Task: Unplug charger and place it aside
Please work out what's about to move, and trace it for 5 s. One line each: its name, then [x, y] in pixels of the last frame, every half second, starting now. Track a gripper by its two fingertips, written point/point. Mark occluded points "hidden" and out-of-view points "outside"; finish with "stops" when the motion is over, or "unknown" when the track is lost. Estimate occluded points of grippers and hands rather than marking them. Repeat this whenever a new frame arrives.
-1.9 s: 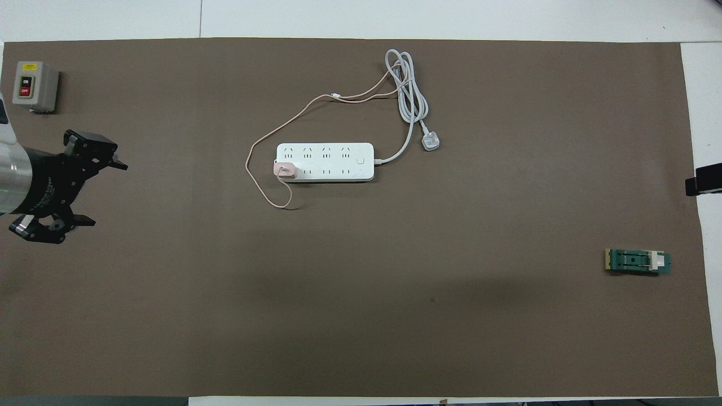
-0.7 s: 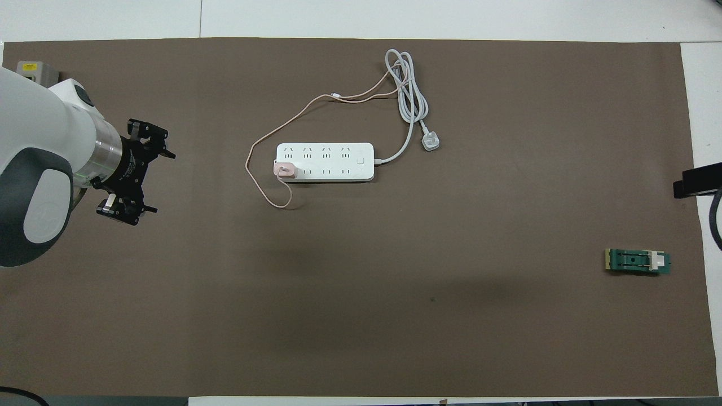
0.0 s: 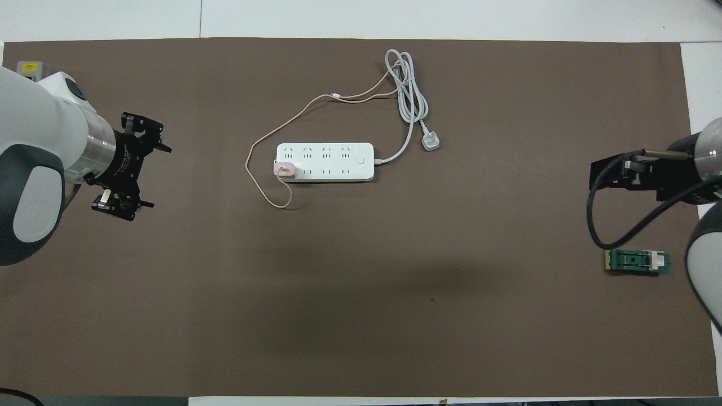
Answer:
robot's left gripper: [162, 149]/[148, 200] [191, 135]/[183, 184] [229, 133]/[225, 179] [249, 134]/[246, 179] [271, 136]/[269, 178] [274, 138]/[271, 179] [280, 143]/[277, 183] [281, 148]/[278, 187] [284, 151]/[281, 190] stops
robot's right gripper: [651, 192]/[589, 182] [569, 197]/[516, 178] [479, 198]/[439, 168] [420, 202]/[394, 165] [391, 192]/[375, 153] [380, 177]/[371, 137] [377, 165]/[374, 125] [364, 179]/[361, 141] [360, 180]/[356, 141] [357, 182]/[352, 144] [363, 179]/[357, 142]

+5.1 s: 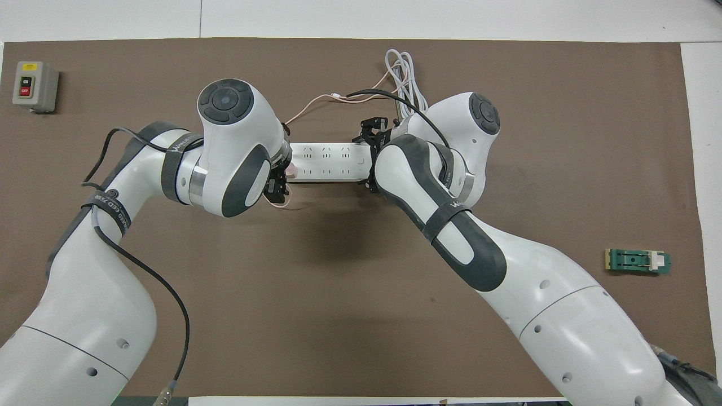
pink charger with cable: [285, 169] [285, 169] [285, 169] [285, 169] [285, 169] [285, 169] [285, 169] [280, 170] [273, 168] [252, 162] [235, 156]
robot's left gripper: [286, 151]/[283, 190] [286, 151]/[283, 190] [286, 153]/[283, 189] [287, 163]/[285, 181] [287, 164]/[286, 177] [287, 163]/[286, 177] [287, 163]/[285, 176] [278, 164]/[276, 178] [275, 162]/[270, 176] [259, 158]/[249, 170] [231, 147]/[217, 155]

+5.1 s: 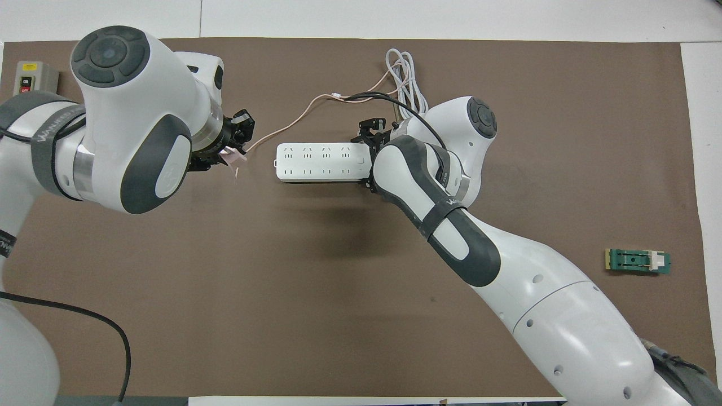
pink charger with cable: [232, 155] [143, 143] [86, 150] [79, 180] [116, 219] [140, 228] [149, 234] [145, 237] stops
robot's left gripper: [222, 145]/[207, 152] [161, 143]/[144, 143] [91, 153]/[74, 152] [91, 193]/[76, 190] [122, 228]/[109, 225] [152, 234]/[139, 231] [154, 241]/[142, 238] [143, 242]/[112, 237] [119, 226]/[78, 220] [87, 202]/[40, 197] [63, 187]/[11, 191]
robot's right gripper: [361, 179]/[354, 142] [360, 176]/[352, 138] [377, 163]/[369, 122] [407, 153]/[395, 108] [467, 144]/[445, 99] [552, 136]/[515, 105] [623, 129]/[573, 119] [712, 149]/[654, 149] outside/[696, 196] outside outside/[721, 203]

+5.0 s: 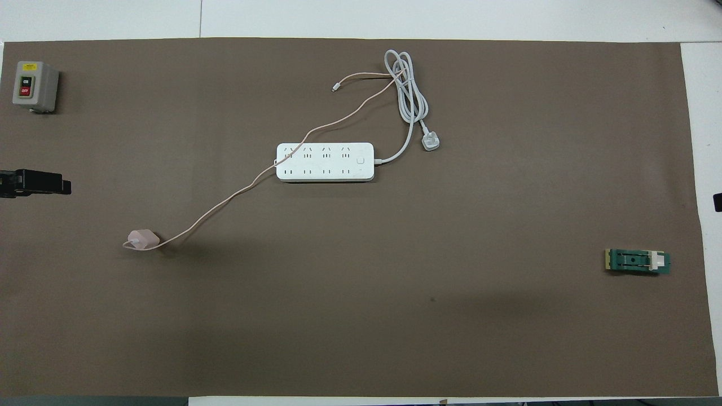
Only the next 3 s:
robot's left gripper: [63, 187]/[11, 191] [66, 206]/[10, 216] [56, 213]/outside [85, 208]/[24, 212] [93, 200]/[32, 202] [91, 191]/[29, 194] [88, 188]/[26, 190]

